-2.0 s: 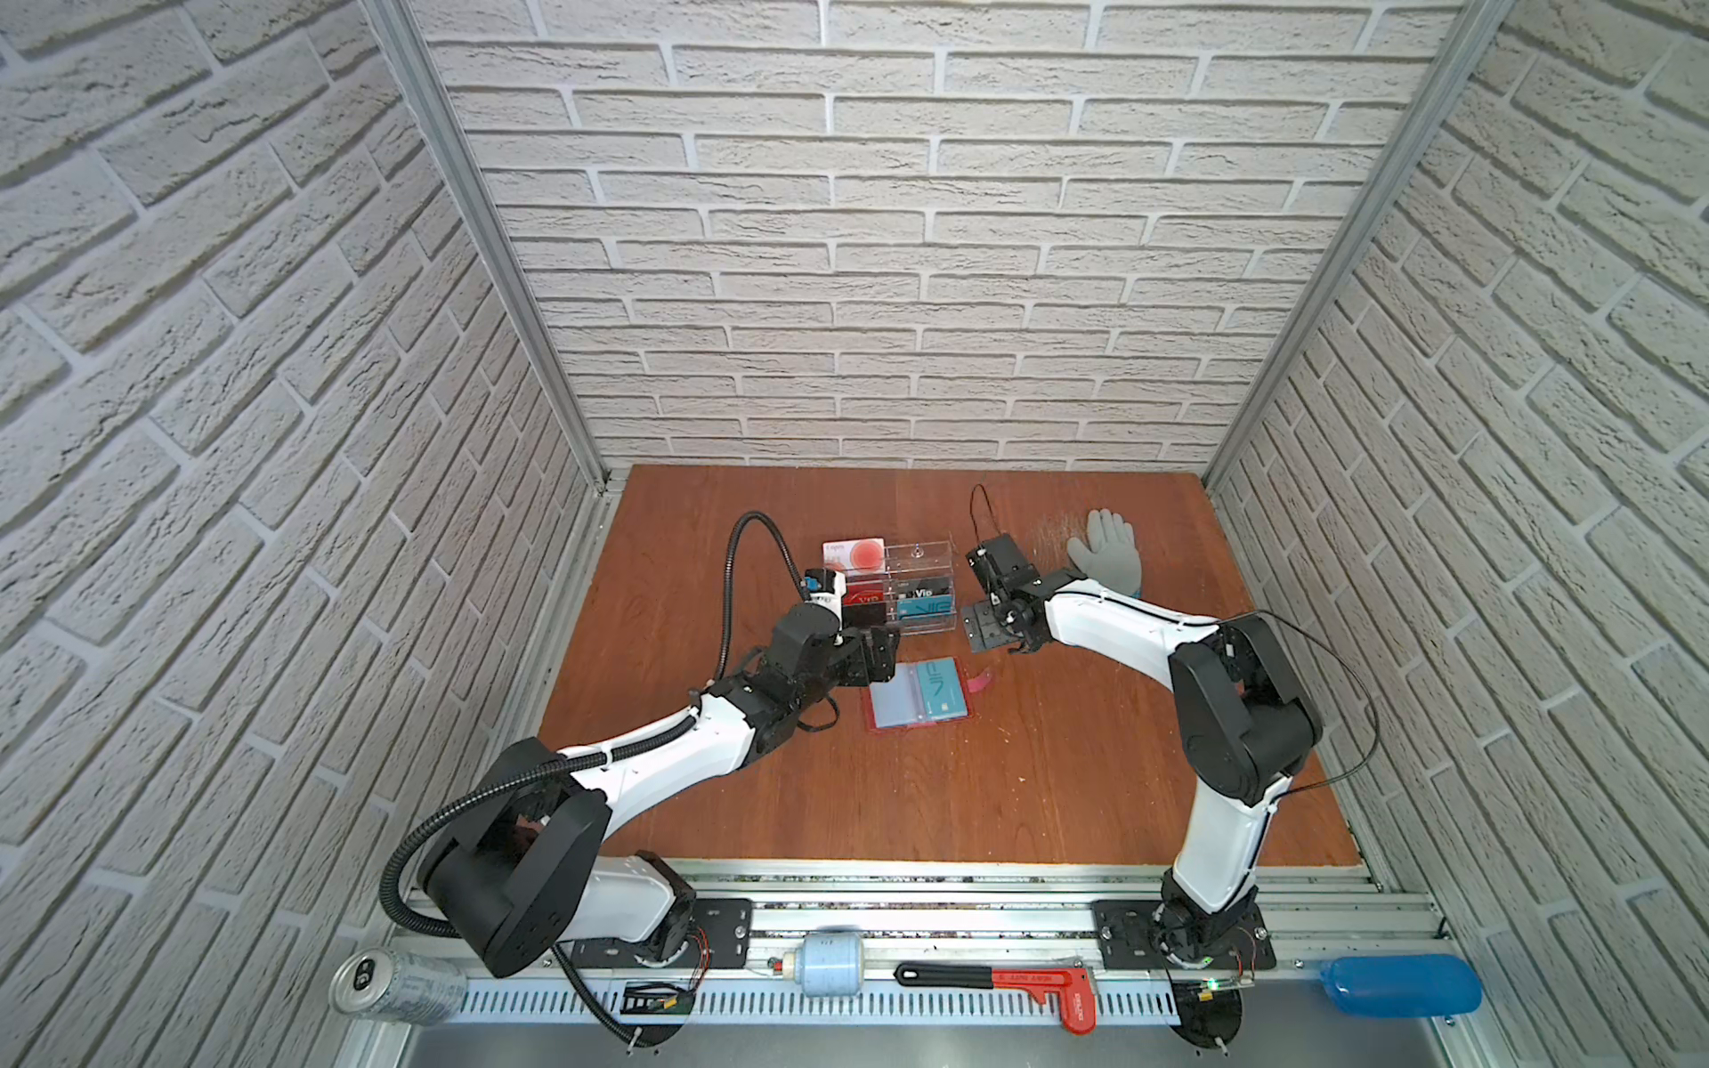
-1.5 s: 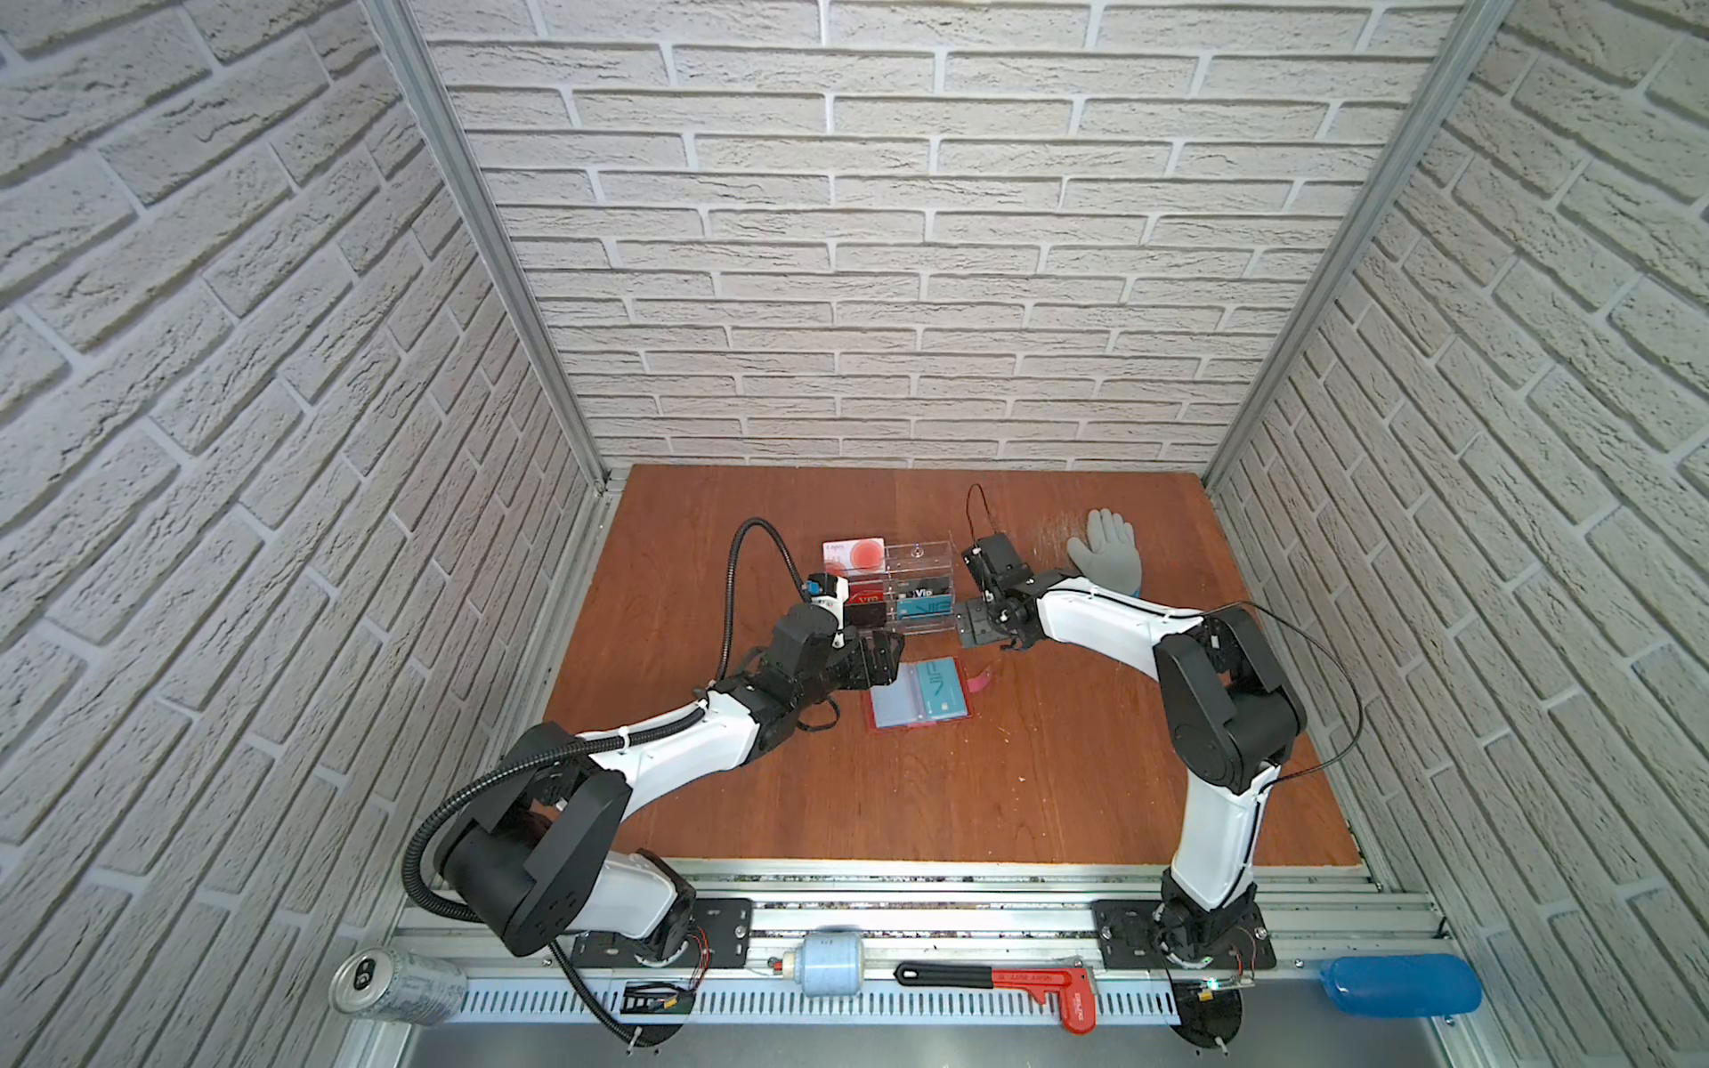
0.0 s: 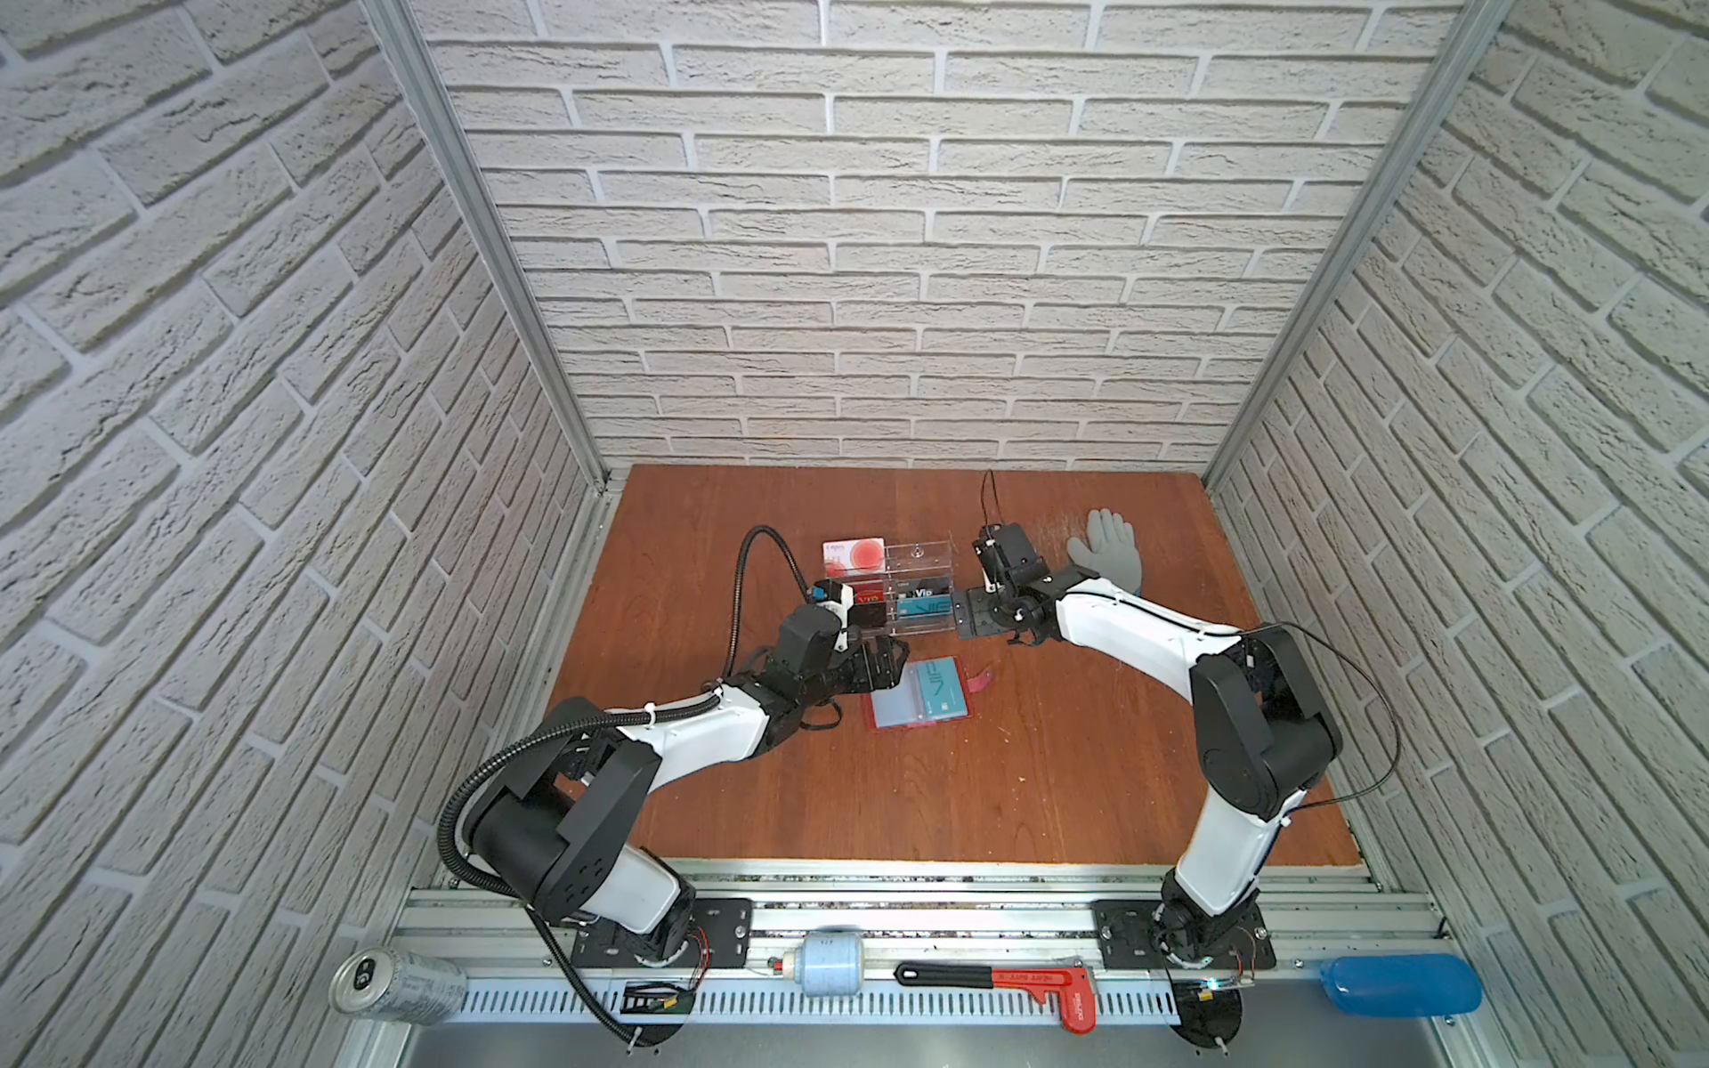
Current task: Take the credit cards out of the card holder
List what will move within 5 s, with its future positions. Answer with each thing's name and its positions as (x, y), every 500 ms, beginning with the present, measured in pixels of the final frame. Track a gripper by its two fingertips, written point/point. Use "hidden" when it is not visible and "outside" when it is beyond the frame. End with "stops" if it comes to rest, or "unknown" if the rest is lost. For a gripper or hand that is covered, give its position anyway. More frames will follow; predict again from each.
left gripper: (897, 684)/(903, 649) (893, 680)/(899, 646) (889, 677)/(896, 643) (889, 675)/(897, 641) (893, 673)/(904, 641) (907, 681)/(920, 651) (918, 682)/(933, 653) (924, 681)/(939, 652) stops
right gripper: (961, 635)/(956, 606) (949, 631)/(944, 603) (937, 627)/(931, 600) (937, 639)/(931, 612) (955, 676)/(947, 647) (961, 694)/(955, 667) stops

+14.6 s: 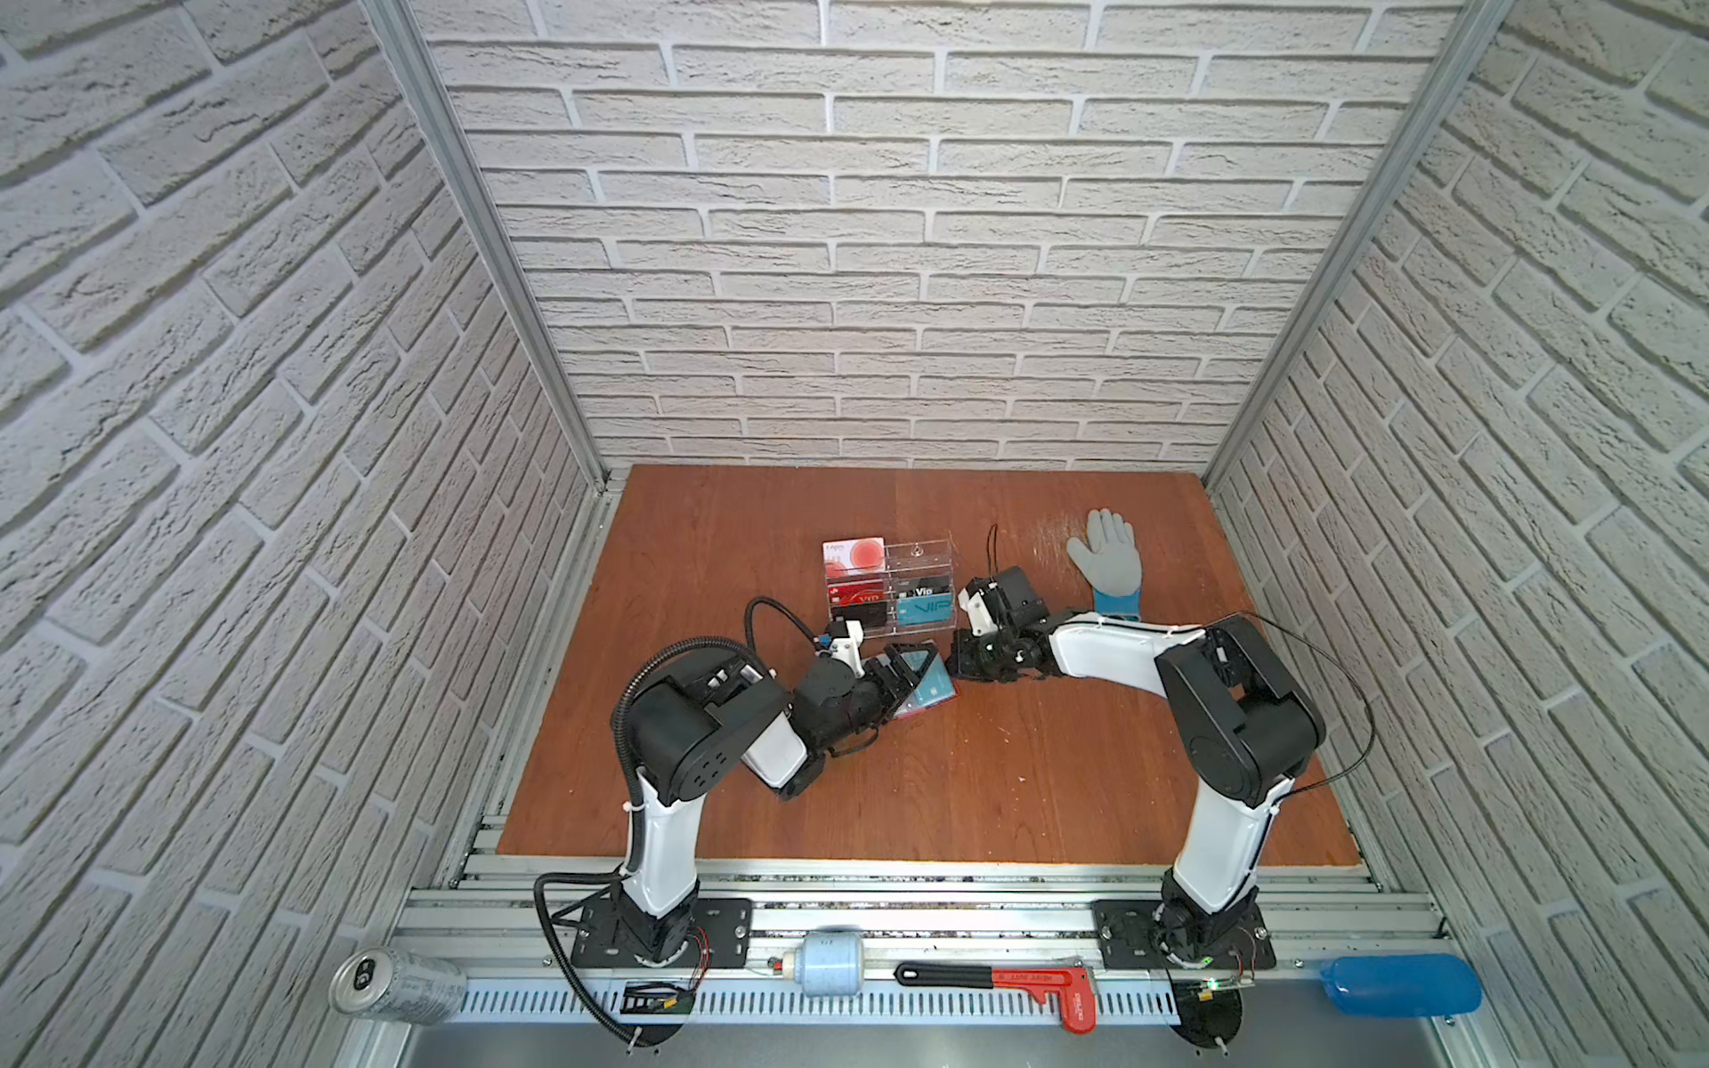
left gripper: (919, 681)/(937, 649) (923, 685)/(937, 651) (924, 688)/(937, 656) (920, 691)/(931, 663) (910, 689)/(921, 667) (900, 692)/(911, 672) (891, 694)/(902, 674) (889, 692)/(900, 673) (890, 690)/(900, 672) stops

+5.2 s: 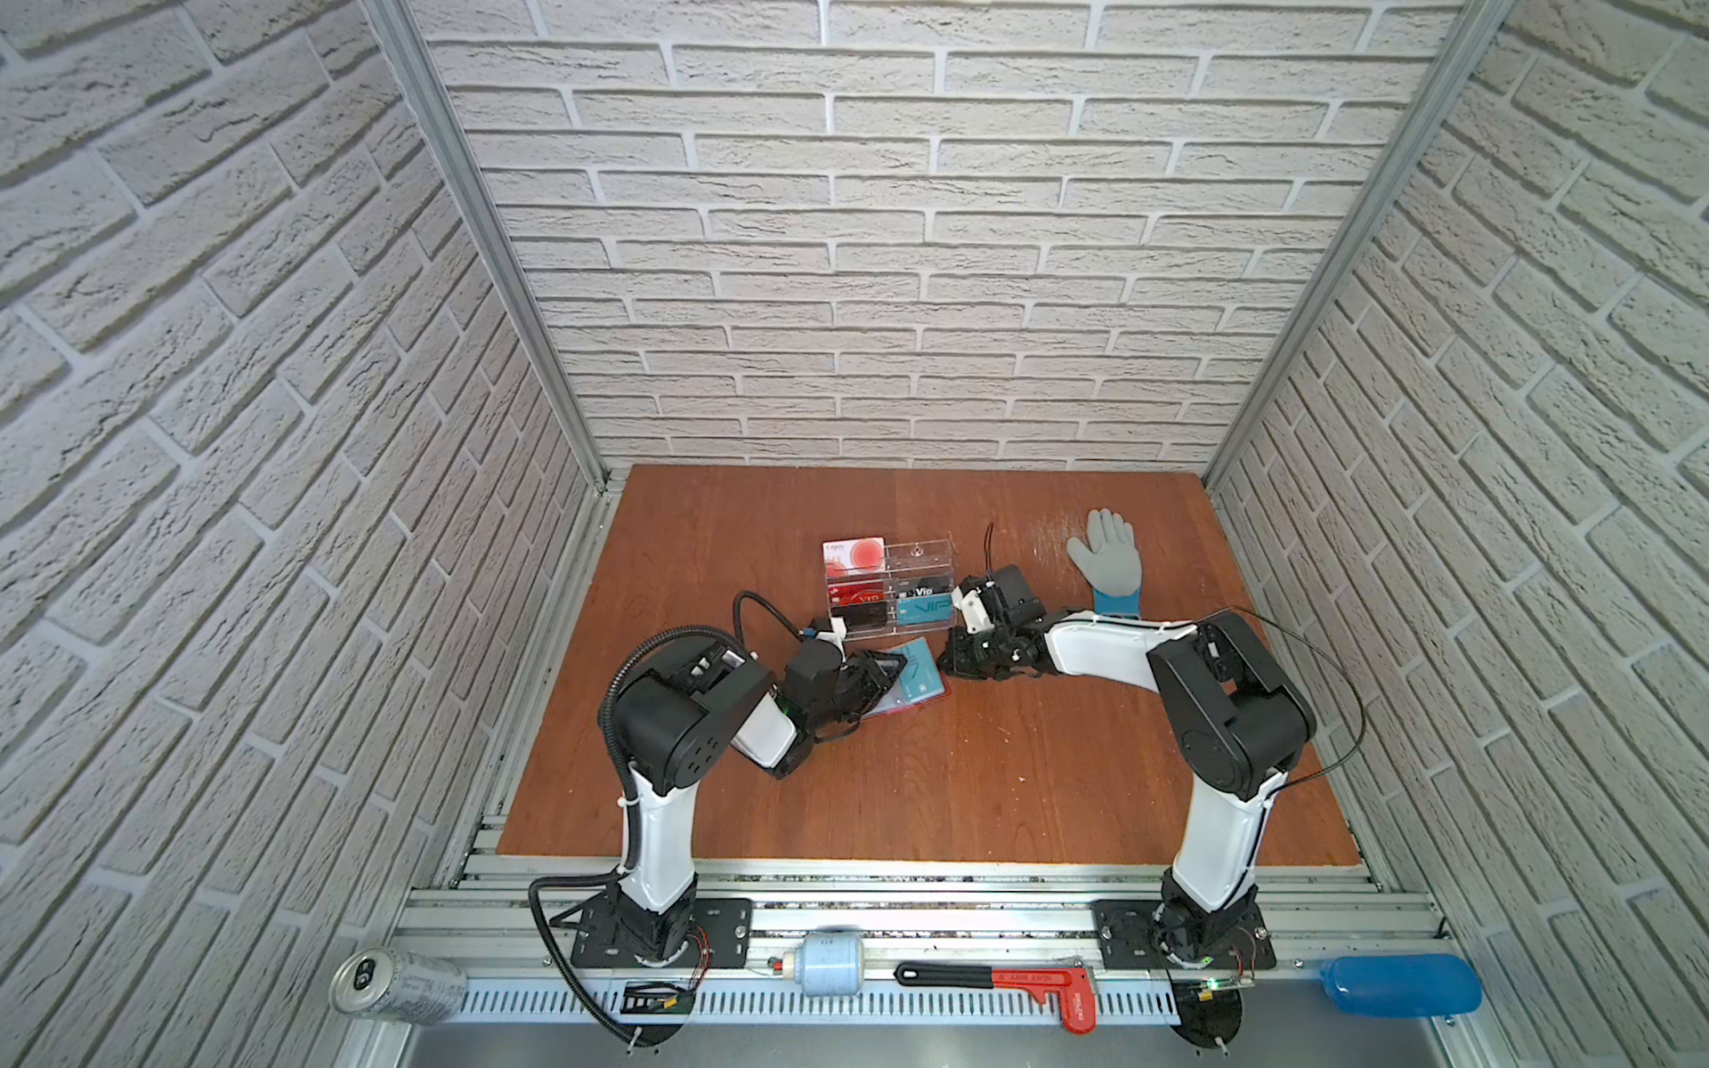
red card holder with clear sleeves: (894, 678) (897, 674) (903, 673) (910, 673) (917, 675) (923, 686) (930, 697) stops
left gripper: (897, 676)/(905, 657) (904, 670)/(912, 651) (909, 670)/(917, 651) (919, 671)/(927, 652) (927, 672)/(938, 654) (934, 679)/(944, 663) (935, 692)/(948, 676) (938, 697)/(949, 684) (930, 694)/(941, 679) (921, 679)/(934, 658) (920, 670)/(942, 640)

